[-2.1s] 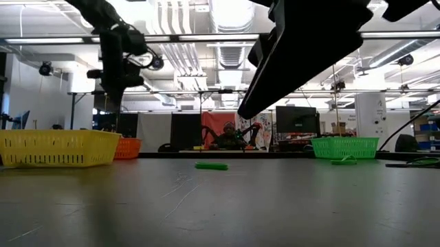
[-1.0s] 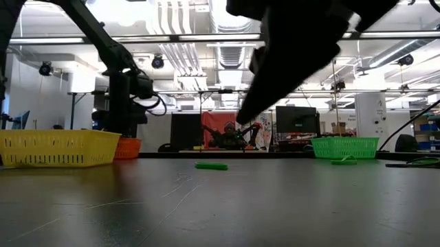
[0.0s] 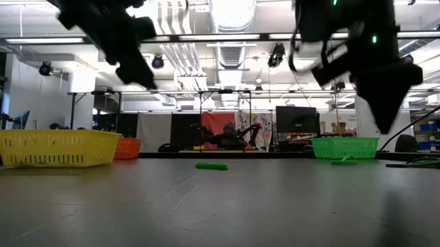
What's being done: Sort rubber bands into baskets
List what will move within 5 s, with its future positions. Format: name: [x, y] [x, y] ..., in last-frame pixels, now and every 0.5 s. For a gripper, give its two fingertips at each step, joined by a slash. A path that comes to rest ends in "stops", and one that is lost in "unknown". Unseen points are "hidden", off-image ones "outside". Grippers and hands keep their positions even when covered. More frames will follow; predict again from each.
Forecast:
black rubber band: [411, 165] [411, 165] [411, 165] [341, 125] [271, 85] [218, 71] [237, 158] [230, 179] [228, 180] [230, 177] [205, 178]
left gripper: [151, 90]/[156, 89] [145, 71]/[150, 68] [140, 52]/[144, 47] [134, 54]/[138, 49] [127, 57]/[131, 51] [127, 63]/[131, 57] [153, 88]/[158, 81] [188, 121]/[193, 112] [238, 171]/[244, 160] [256, 176]/[259, 169] [210, 173]/[214, 169]
right gripper: [382, 133]/[386, 134] [397, 151]/[404, 151] [411, 168]/[422, 169] [345, 126]/[353, 128] [278, 84]/[285, 87] [226, 67]/[232, 71] [235, 149]/[241, 154] [224, 140]/[230, 144] [253, 91]/[258, 96] [277, 69]/[283, 75] [269, 38]/[275, 43]

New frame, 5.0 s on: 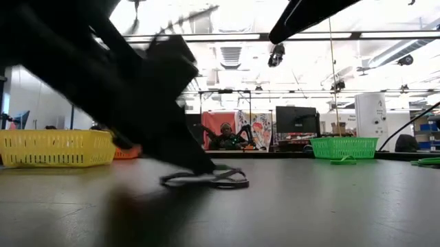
black rubber band: [205, 178] [146, 63] [108, 92] [115, 120] [113, 126] hidden hidden hidden hidden hidden hidden
green rubber band: [211, 166] [211, 166] [211, 166] [211, 166] [211, 166] [211, 166] [211, 166] [211, 166] [212, 166] [226, 158] [286, 123]
left gripper: [210, 173]/[214, 169] [152, 62]/[155, 59] [112, 86]/[115, 85] [114, 110]/[116, 110] [112, 122]/[116, 122] [114, 139]/[122, 138] [116, 127]/[127, 125] [142, 75]/[149, 69] [139, 67]/[144, 62] [136, 78]/[140, 73] [138, 78]/[141, 73]
right gripper: [269, 38]/[275, 43] [251, 74]/[265, 78] [233, 117]/[239, 123] [232, 110]/[237, 115] [254, 114]/[259, 119] [280, 123]/[291, 127] [267, 115]/[276, 119] [206, 145]/[213, 148] [196, 166]/[209, 166] [219, 159]/[224, 159] [285, 121]/[289, 122]

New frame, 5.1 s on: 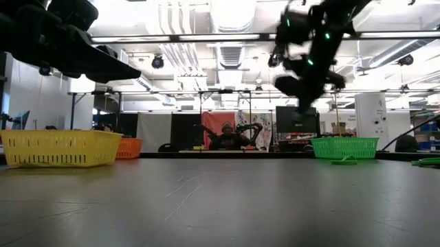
green rubber band: [298, 116] [329, 139] hidden hidden hidden hidden hidden hidden hidden hidden hidden
green rubber band: [344, 161] [344, 161] [344, 161] [344, 161] [344, 161] [344, 161] [344, 161] [339, 153] [328, 133] [336, 138] hidden
left gripper: [138, 78]/[142, 73] [139, 78]/[142, 71] [138, 79]/[142, 73] [140, 73]/[143, 67] [141, 64]/[144, 58] [142, 53]/[145, 47] stops
right gripper: [298, 114]/[302, 115] [327, 137]/[331, 137] [326, 148]/[342, 147] [318, 133]/[332, 133] [318, 130]/[335, 132] [331, 150]/[353, 152] [332, 155]/[352, 156] [332, 151]/[347, 151] [324, 130]/[329, 130] [333, 136]/[336, 136] [330, 146]/[345, 145]

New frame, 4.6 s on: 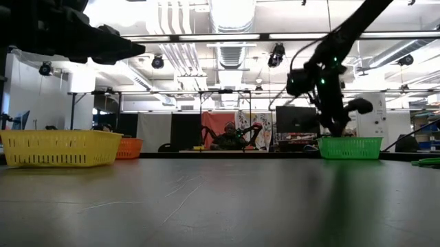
green rubber band: [426, 161] [426, 161] [426, 161] [426, 161] [426, 161] [426, 161] [426, 161] [424, 162] [363, 126] hidden hidden
right gripper: [335, 138]/[339, 138] [327, 141]/[342, 140] [310, 113]/[325, 114] [389, 123]/[403, 122] [428, 152]/[439, 152] [426, 167]/[436, 167] [421, 167]/[431, 167] [416, 167]/[421, 167] [355, 120]/[358, 120] [332, 110]/[339, 110] [318, 109]/[330, 110]

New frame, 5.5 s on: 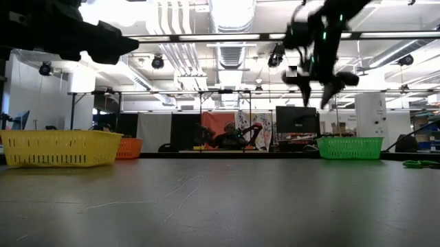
green rubber band: [421, 164] [421, 164] [421, 164] [421, 164] [389, 153] [339, 132] [338, 132] hidden hidden hidden hidden
left gripper: [136, 48]/[140, 42] [137, 40]/[140, 34] [138, 35]/[141, 29] stops
right gripper: [305, 108]/[322, 109] [353, 138]/[374, 138] [389, 160]/[409, 160] [399, 165]/[410, 165] [379, 153]/[384, 153] [335, 126]/[338, 126] [328, 127]/[332, 127] [337, 140]/[341, 140] [340, 147]/[347, 147] [326, 128]/[335, 130] [303, 91]/[313, 97]

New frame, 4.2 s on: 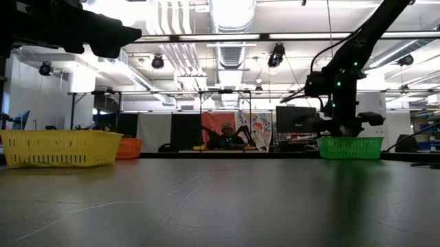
black rubber band: [430, 165] [430, 165] [430, 165] [430, 165] [430, 165] [430, 165] [428, 165] [351, 142] [252, 140] [201, 156] [198, 164]
right gripper: [340, 150]/[348, 150] [317, 113]/[326, 117] [294, 77]/[305, 84] [353, 93]/[361, 100] [418, 139]/[423, 142] [430, 164]/[439, 165] [426, 168]/[435, 169] [348, 139]/[353, 140] [247, 131]/[251, 132] [195, 141]/[202, 144] [200, 99]/[206, 104]

